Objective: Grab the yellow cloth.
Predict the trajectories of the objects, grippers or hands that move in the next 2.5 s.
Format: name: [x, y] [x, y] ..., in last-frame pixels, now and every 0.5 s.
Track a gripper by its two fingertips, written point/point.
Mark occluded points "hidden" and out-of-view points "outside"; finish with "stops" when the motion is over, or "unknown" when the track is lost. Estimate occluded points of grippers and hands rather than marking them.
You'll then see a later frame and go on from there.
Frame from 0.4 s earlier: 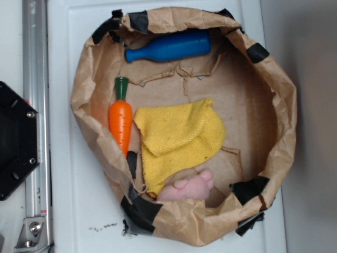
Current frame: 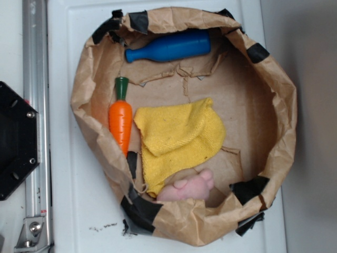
yellow cloth: [177, 140] [177, 140] [177, 140] [178, 141] [191, 133] [200, 84]
black robot gripper: outside [136, 104]/[173, 100] [147, 125]/[191, 125] [170, 129]/[190, 129] [178, 103]/[190, 102] [161, 82]/[174, 79]

